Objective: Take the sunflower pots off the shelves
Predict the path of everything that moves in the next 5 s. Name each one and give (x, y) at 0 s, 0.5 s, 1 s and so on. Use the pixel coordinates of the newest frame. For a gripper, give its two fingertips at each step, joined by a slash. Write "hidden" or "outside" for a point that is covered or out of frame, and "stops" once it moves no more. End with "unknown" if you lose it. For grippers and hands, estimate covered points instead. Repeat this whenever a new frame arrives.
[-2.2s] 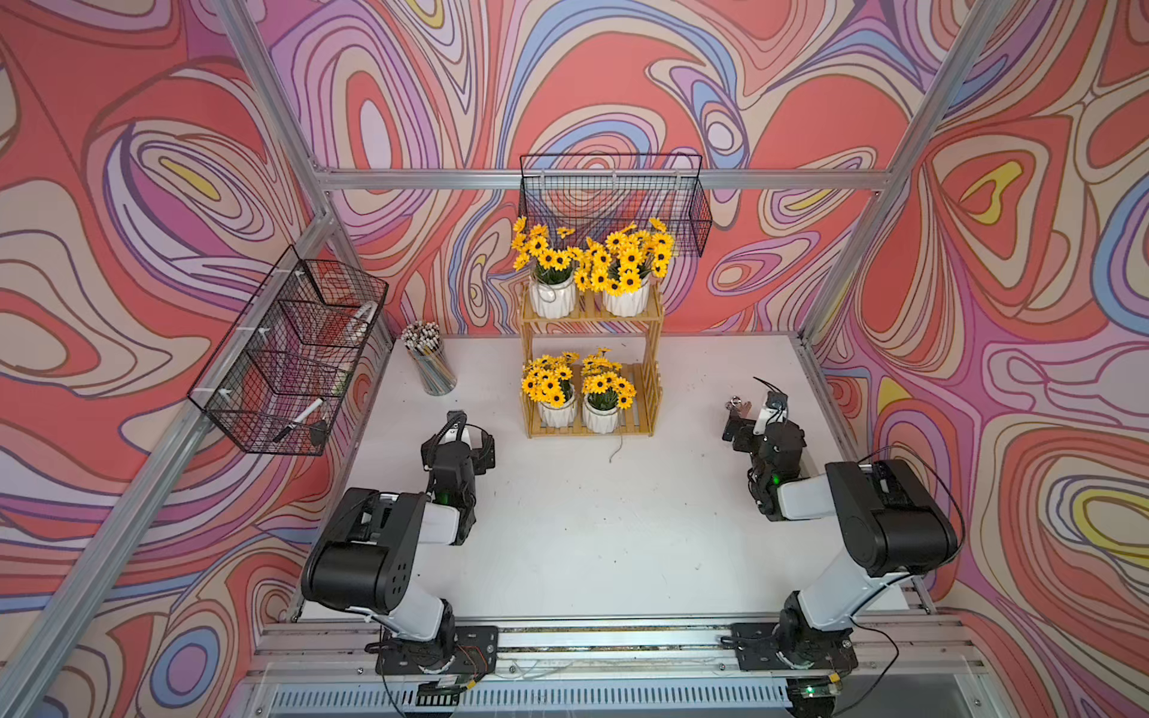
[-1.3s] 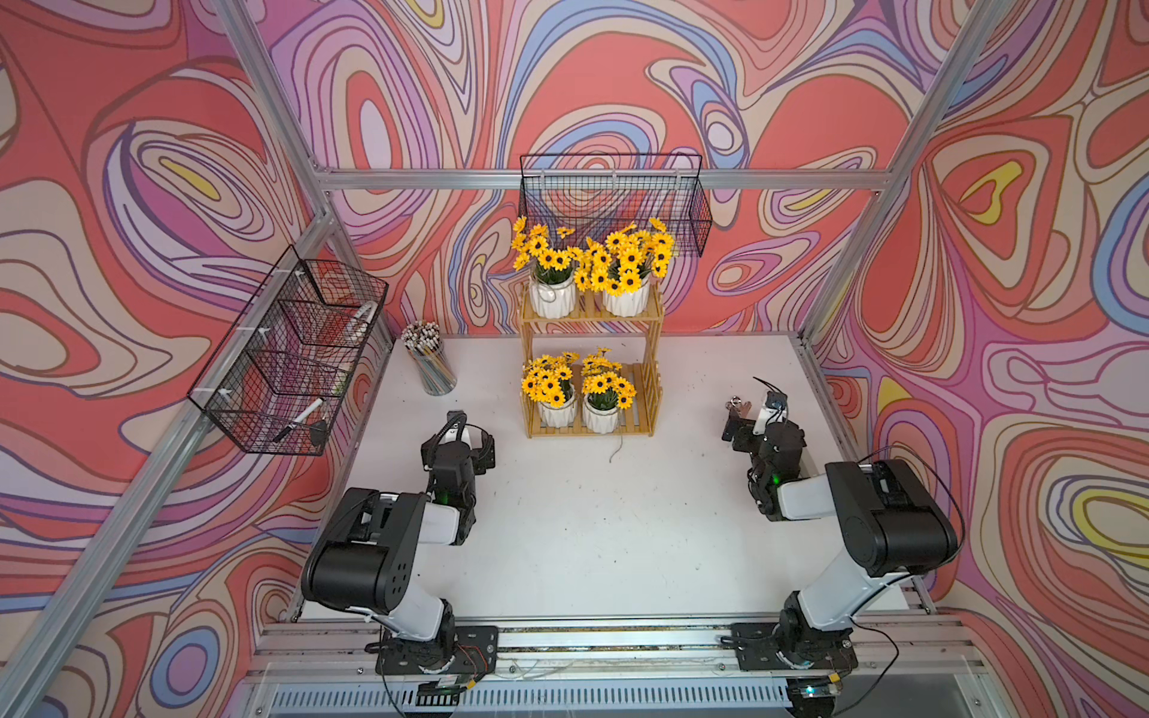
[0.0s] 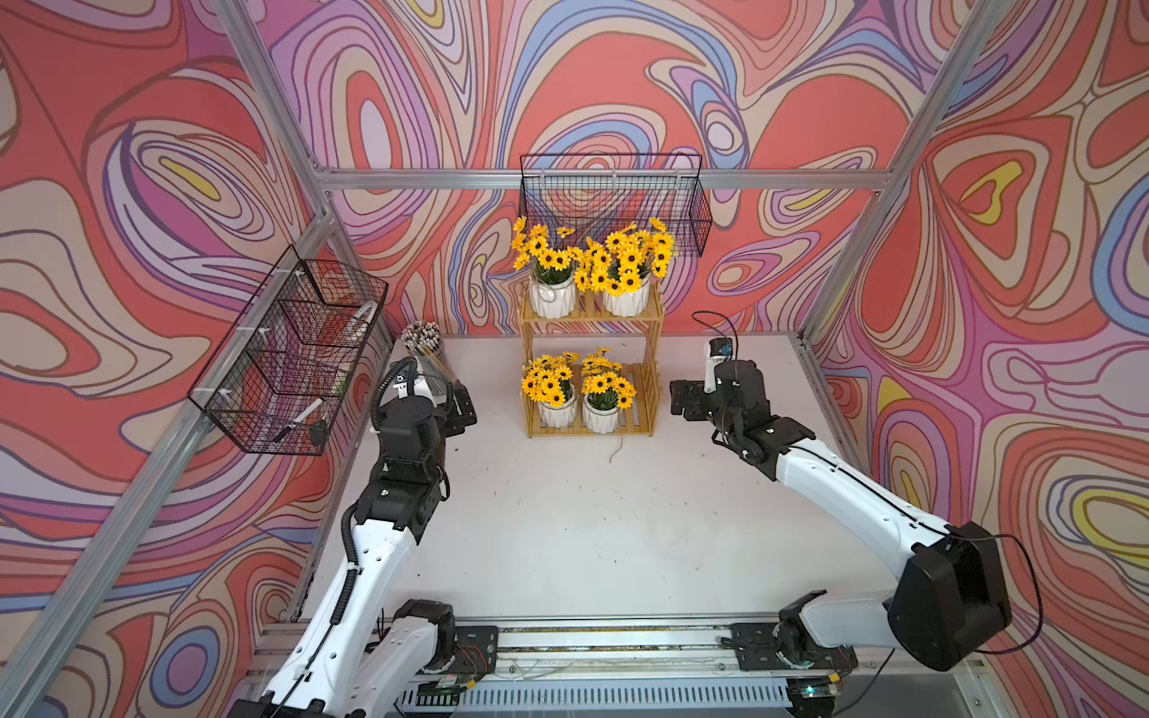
wooden shelf rack: (591, 359) (591, 359) (591, 359) (591, 359) (592, 360) (595, 365) (601, 375) (606, 385) (607, 393) stops
white pot of dense sunflowers: (627, 271) (627, 271) (627, 271) (627, 271) (627, 272) (630, 276) (639, 286) (645, 295) (646, 302) stops
white pot of sparser sunflowers: (551, 275) (551, 275) (551, 275) (551, 275) (552, 276) (557, 280) (564, 289) (568, 299) (568, 307) stops
robot's right gripper: (672, 385)/(713, 384) (656, 387)/(689, 387) (649, 382)/(677, 383) (653, 387)/(669, 387) (656, 386)/(661, 386) (659, 394)/(664, 394) (666, 405)/(671, 406) (672, 416)/(677, 417) (674, 423)/(679, 424) (664, 423)/(684, 423) (665, 413)/(710, 408)

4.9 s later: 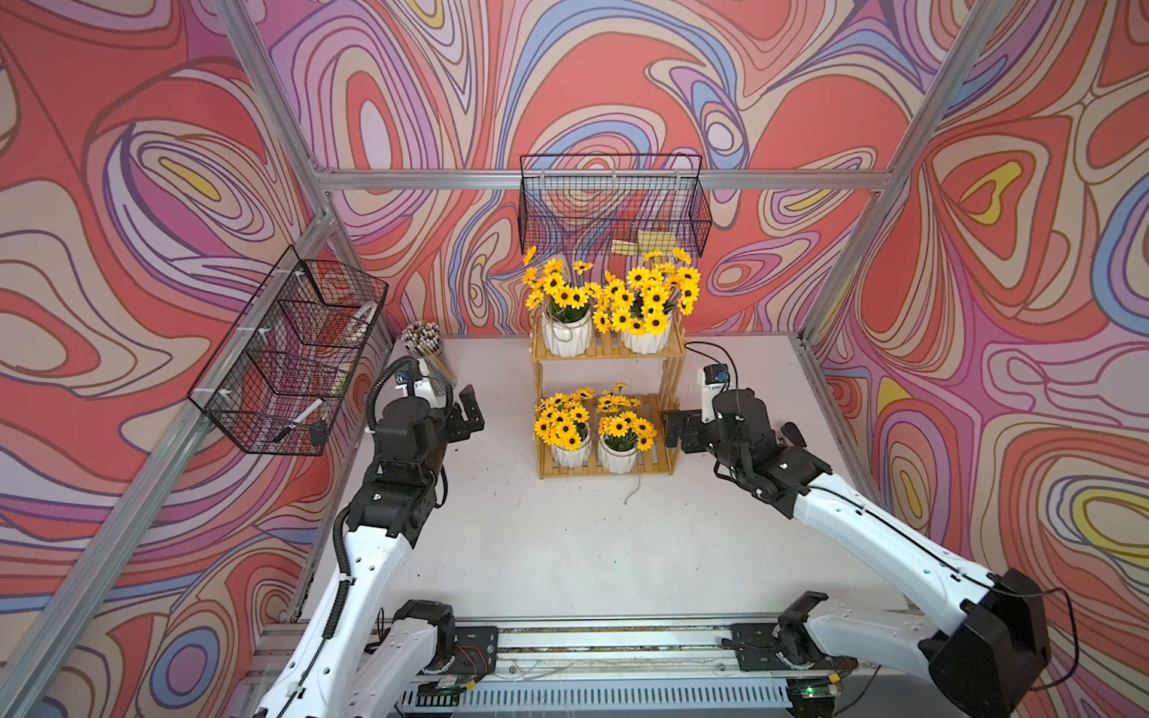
robot's right gripper: (662, 413)/(707, 409) (683, 381)/(726, 372) (655, 362)/(692, 339) (649, 341)/(686, 318) (644, 330)/(680, 308) (636, 326)/(672, 303) (632, 322)/(666, 300) stops

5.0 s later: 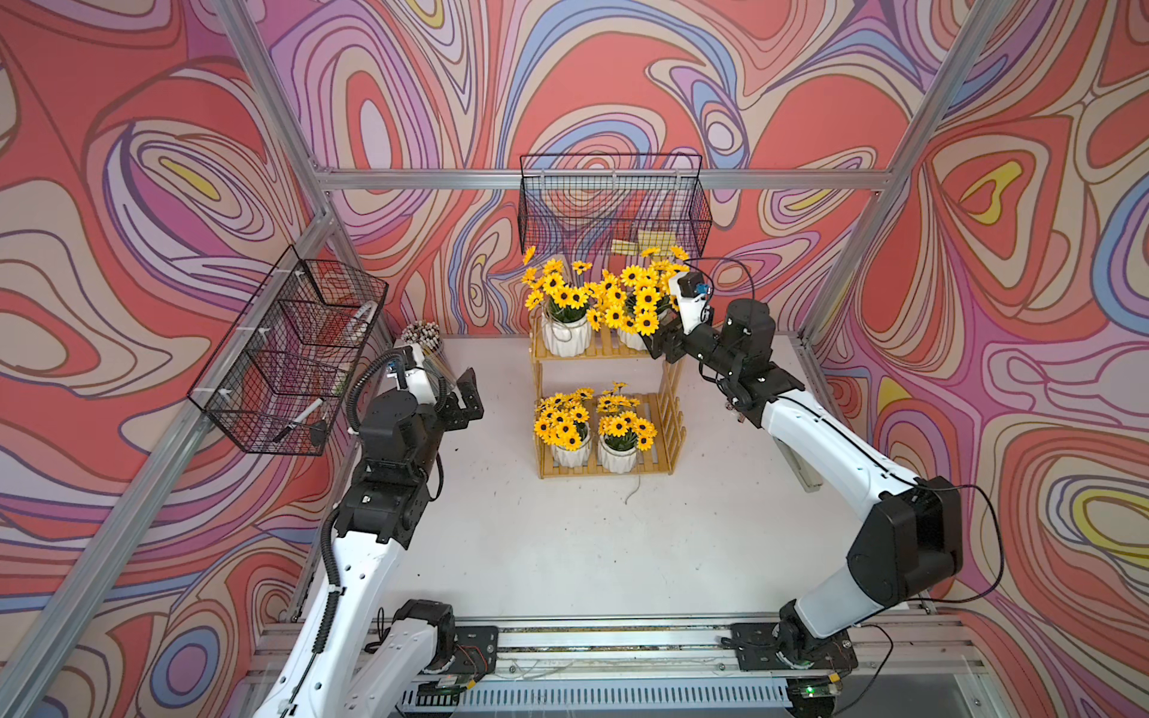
white pot of dense sunflowers: (641, 303) (643, 305) (644, 306) (646, 308) (650, 311) (639, 330) (634, 373) (592, 427) (551, 481) (523, 502) (499, 515)
robot's right gripper: (633, 321)/(663, 302) (635, 322)/(665, 303) (637, 323)/(667, 304) (639, 327)/(670, 307) (646, 329)/(677, 309) (636, 350)/(667, 326) (627, 394)/(653, 365) (591, 463)/(610, 427) (555, 500)/(572, 463) (516, 530)/(533, 493) (496, 536)/(512, 500)

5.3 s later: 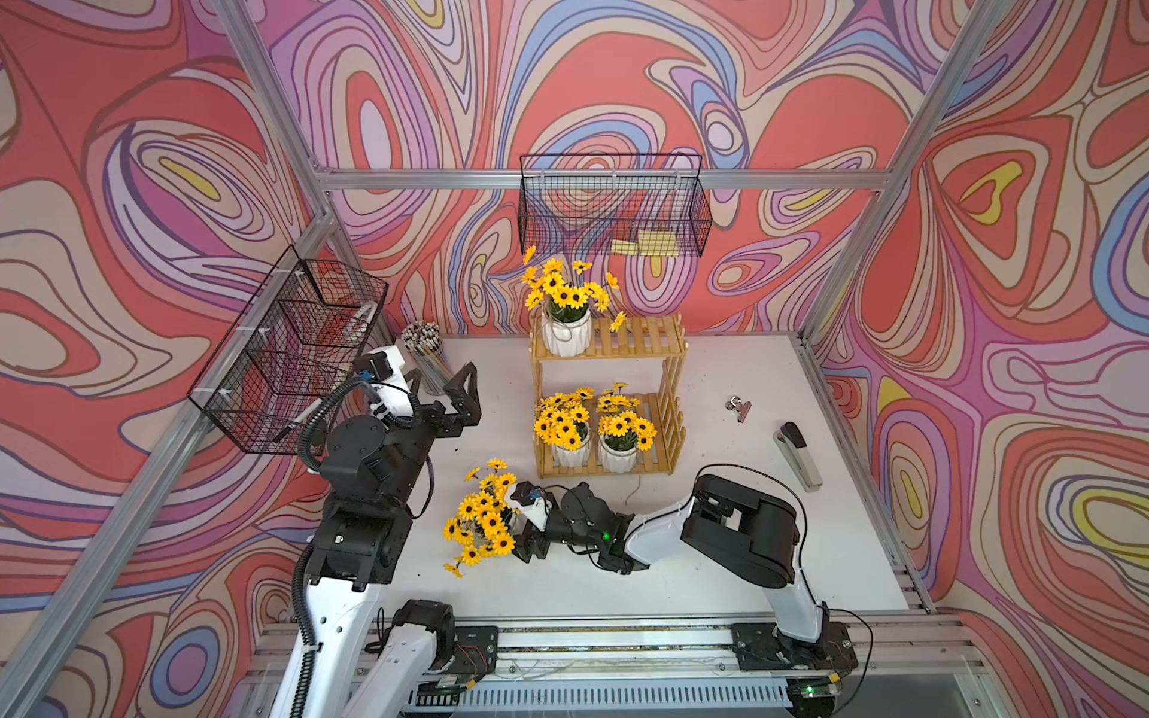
robot's left gripper: (420, 371)/(473, 365) (421, 372)/(474, 366) (422, 373)/(475, 367) (422, 373)/(475, 367) (430, 371)/(483, 369) (465, 350)/(514, 361) (485, 319)/(531, 340) (516, 308)/(556, 334) (535, 304)/(572, 333) (544, 302)/(579, 331) (554, 298)/(588, 327)
robot's right gripper: (491, 538)/(506, 503) (492, 546)/(505, 509) (491, 555)/(507, 510) (496, 558)/(512, 512) (531, 560)/(550, 515) (580, 494)/(615, 459) (633, 429)/(674, 409) (673, 380)/(719, 369) stops

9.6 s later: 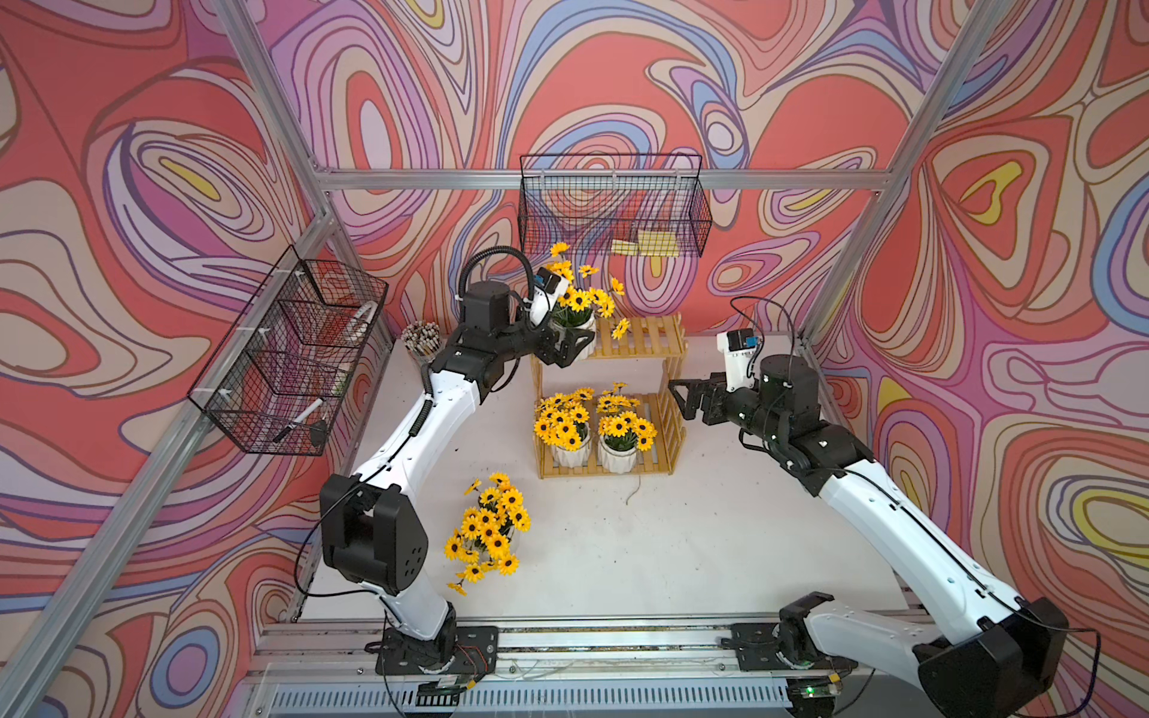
white pot of sparser sunflowers: (576, 311) (576, 309) (605, 360) (645, 418) (681, 466) (702, 483) (715, 503) (718, 510) stops
robot's left gripper: (563, 311)/(593, 334) (563, 306)/(593, 333) (591, 349)/(620, 385) (626, 417)/(650, 460) (664, 456)/(686, 504) (686, 470)/(708, 515) (700, 491)/(721, 534) (702, 498)/(722, 540) stops
robot's right gripper: (670, 383)/(710, 377) (670, 383)/(710, 377) (675, 376)/(716, 370) (701, 347)/(747, 347) (701, 338)/(746, 337) (693, 336)/(736, 333) (691, 338)/(733, 334) stops

